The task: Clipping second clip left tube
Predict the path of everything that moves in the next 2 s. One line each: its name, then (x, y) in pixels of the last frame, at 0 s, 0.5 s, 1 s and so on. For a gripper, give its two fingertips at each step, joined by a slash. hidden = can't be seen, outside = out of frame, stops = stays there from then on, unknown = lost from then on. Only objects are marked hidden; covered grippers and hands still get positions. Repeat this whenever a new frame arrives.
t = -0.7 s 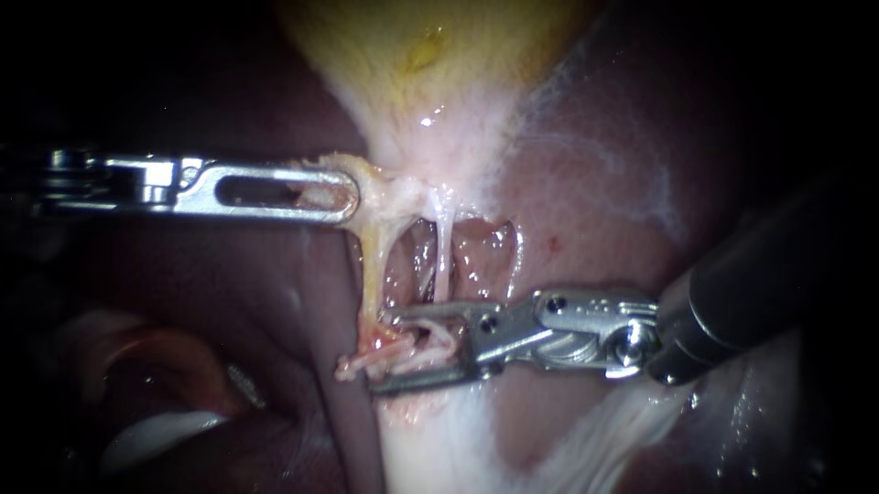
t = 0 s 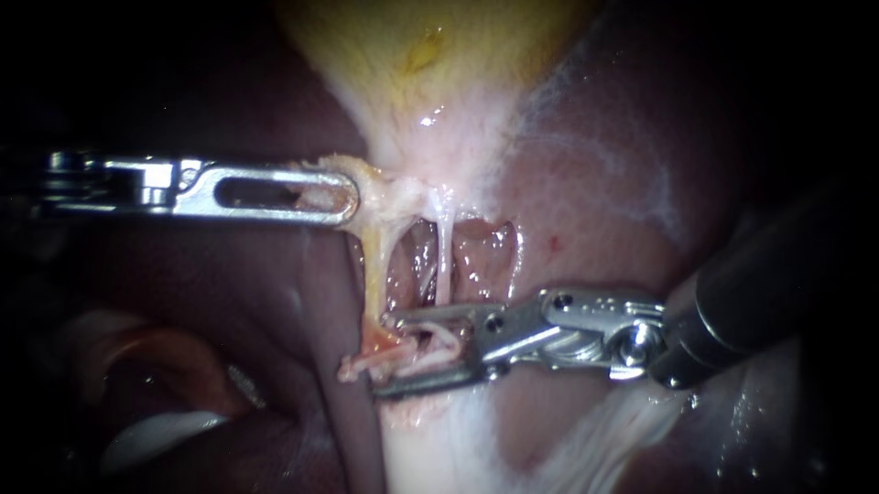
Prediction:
white surgical clip: (426, 347) (438, 336) (436, 330) (418, 336) (395, 345)
right gripper: (385, 320)/(375, 392) (399, 309)/(389, 381) (399, 303)/(386, 373) (375, 312)/(364, 379) (348, 322)/(342, 387)

